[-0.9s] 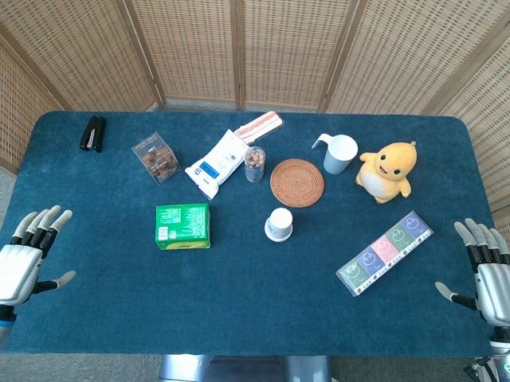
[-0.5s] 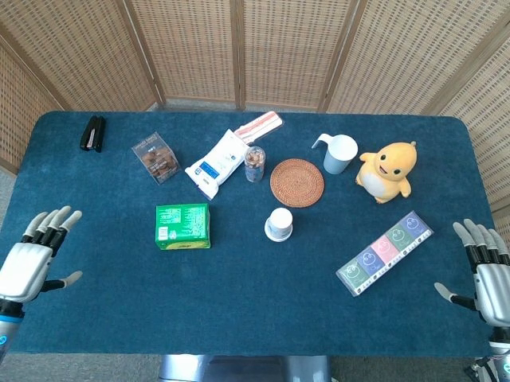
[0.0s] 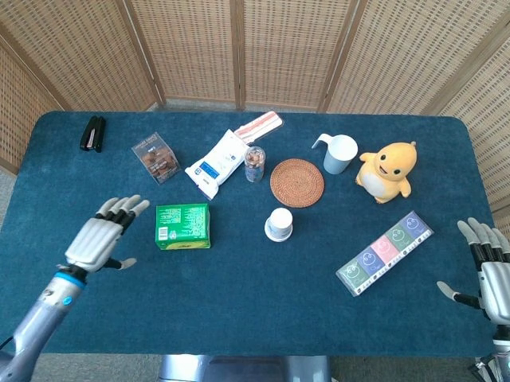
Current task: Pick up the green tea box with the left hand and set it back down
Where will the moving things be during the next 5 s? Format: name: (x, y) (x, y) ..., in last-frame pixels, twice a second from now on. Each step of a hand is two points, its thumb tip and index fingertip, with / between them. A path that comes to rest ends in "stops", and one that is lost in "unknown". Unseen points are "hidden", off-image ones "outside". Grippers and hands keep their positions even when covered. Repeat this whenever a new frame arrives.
green tea box: (182, 227) (182, 227) (182, 229) (175, 243) (171, 272) (170, 259) (170, 257) (170, 259) (169, 259) (166, 259) (158, 258)
left robot hand: (135, 260)/(149, 202) (167, 251)/(185, 197) (169, 249)/(185, 204) (163, 259)/(176, 220) (159, 283)/(174, 250) (157, 257)/(172, 207) (150, 262)/(169, 206) (149, 280)/(173, 225) (151, 285)/(173, 236) (150, 278)/(163, 242) (143, 274)/(155, 238)

